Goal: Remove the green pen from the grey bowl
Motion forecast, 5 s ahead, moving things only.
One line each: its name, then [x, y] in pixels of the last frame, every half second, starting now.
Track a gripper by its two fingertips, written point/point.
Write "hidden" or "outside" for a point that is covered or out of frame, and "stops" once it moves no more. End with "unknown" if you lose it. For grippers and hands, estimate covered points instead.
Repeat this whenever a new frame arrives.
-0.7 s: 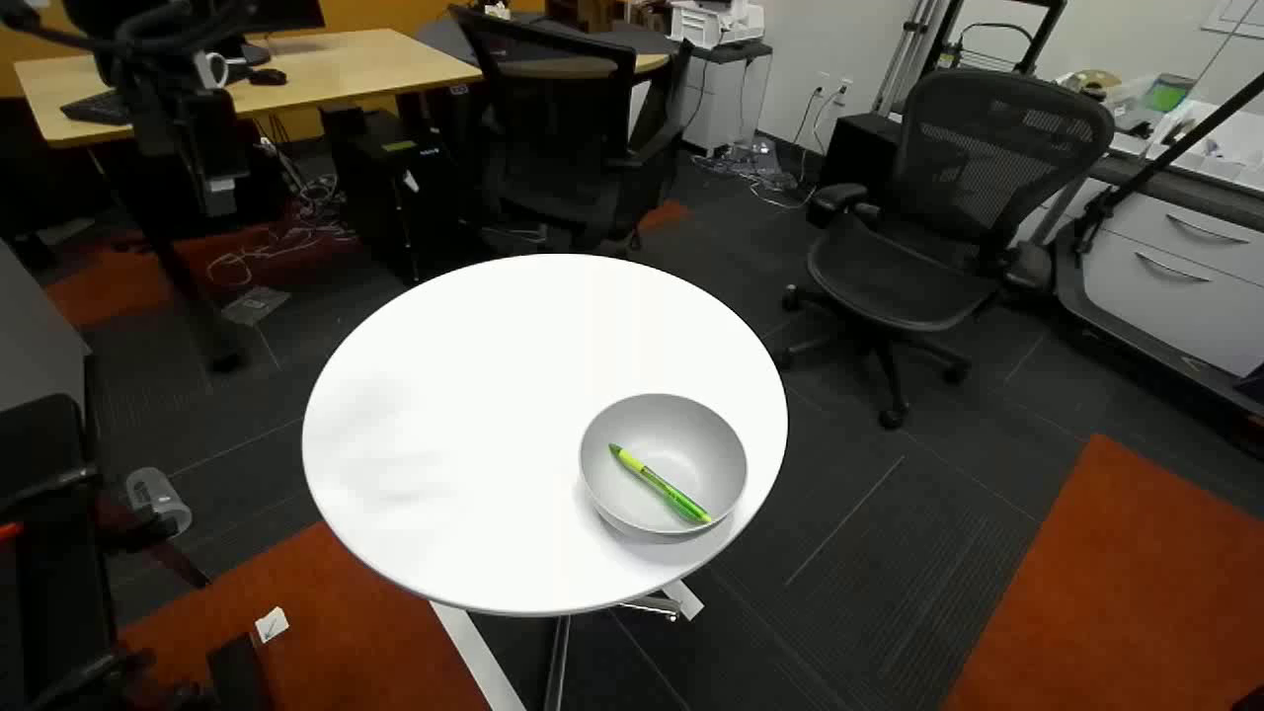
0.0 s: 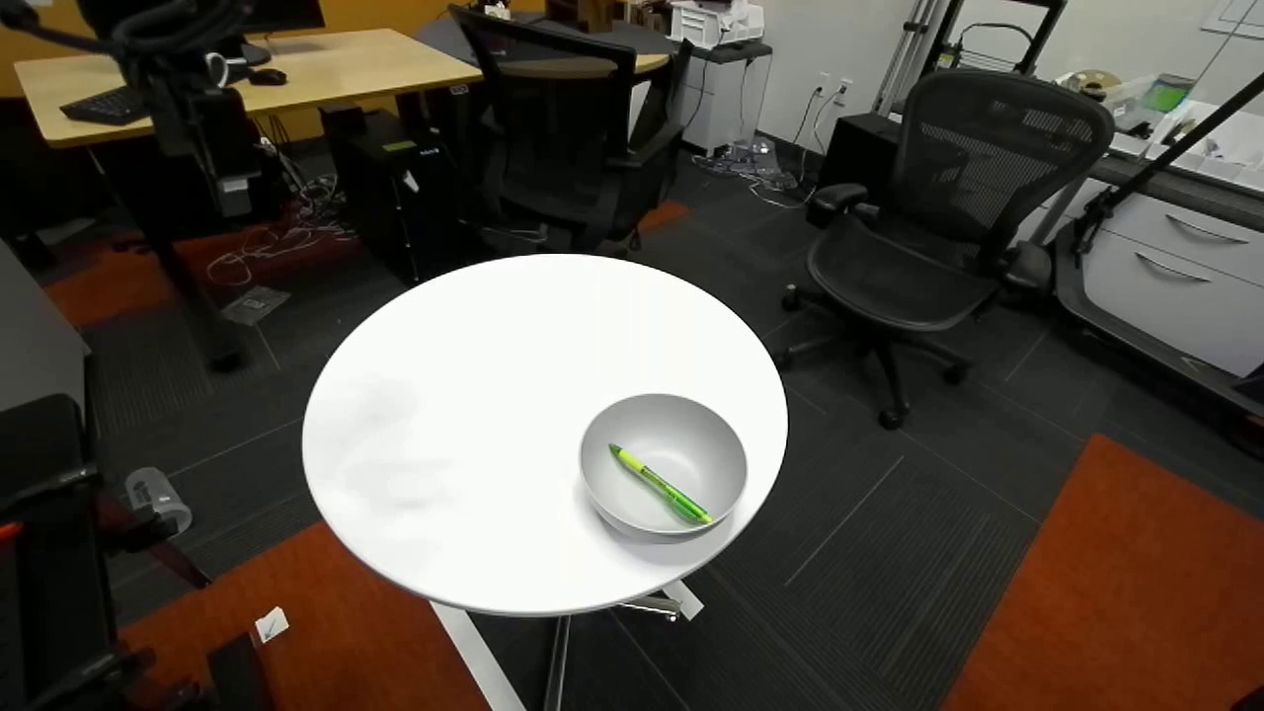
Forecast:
gripper: [238, 207]/[185, 153] [380, 243]/[357, 183] [508, 309]/[513, 241] [589, 363]/[627, 292] [598, 371]/[643, 303] [592, 399]/[646, 338] [615, 426]/[671, 374] [630, 463]/[685, 412] [627, 489]/[681, 441] [628, 511]/[675, 468] [644, 512]/[662, 496]

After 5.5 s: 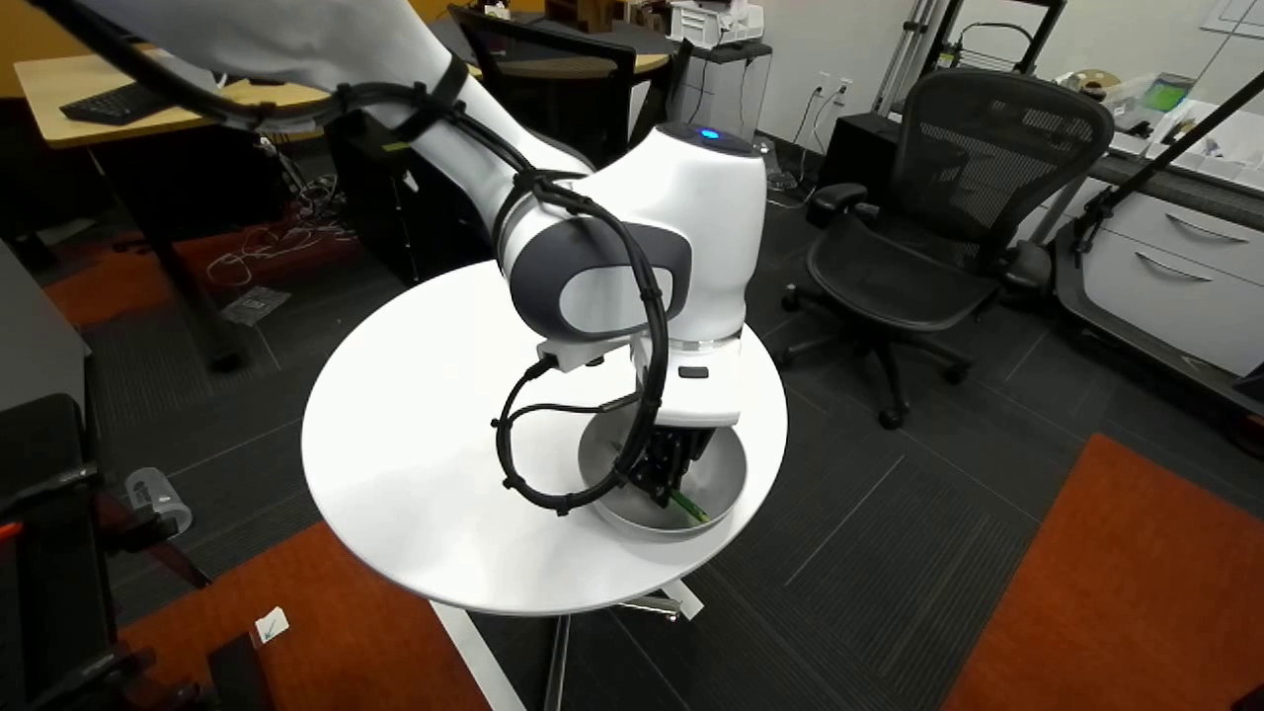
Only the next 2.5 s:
green pen: [658, 484] [695, 415] [605, 377] [506, 341] [469, 365] [449, 403]
gripper: [661, 501]/[668, 495] [696, 436]/[703, 430] [622, 355]/[629, 348] [508, 341]/[513, 335] [451, 393]/[457, 387] [443, 413]/[457, 398]

